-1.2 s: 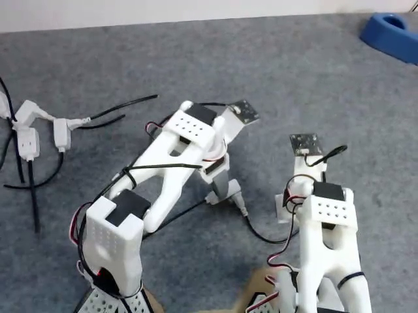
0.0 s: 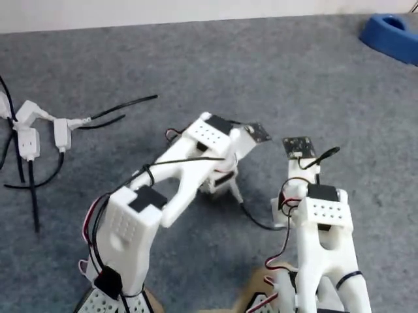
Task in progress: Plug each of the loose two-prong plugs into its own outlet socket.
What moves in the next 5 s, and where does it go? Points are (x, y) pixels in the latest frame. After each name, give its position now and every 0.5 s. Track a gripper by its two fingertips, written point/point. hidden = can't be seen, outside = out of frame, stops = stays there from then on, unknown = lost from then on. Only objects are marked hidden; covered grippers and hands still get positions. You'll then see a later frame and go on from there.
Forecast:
white outlet socket with black cord: (216, 186) (178, 157) (139, 128) (124, 116) stops
white plug with black cord: (238, 198) (201, 167) (163, 136) (148, 123) stops
left gripper: (220, 193)/(213, 183) (183, 160)/(175, 152) (147, 127)/(136, 120) (129, 103)/(113, 98) (129, 100)/(110, 97) (120, 178)/(102, 174) (120, 210)/(104, 205) (121, 209)/(107, 205) (120, 218)/(108, 215) (119, 226)/(108, 224) (119, 228)/(108, 225)
right gripper: (298, 209)/(286, 210) (296, 209)/(284, 211) (294, 210)/(282, 212) (290, 193)/(275, 196) (291, 184)/(274, 186) (289, 196)/(272, 197) (291, 204)/(275, 204) (292, 205)/(277, 205) (291, 216)/(278, 216) (291, 222)/(278, 223) (291, 222)/(278, 223)

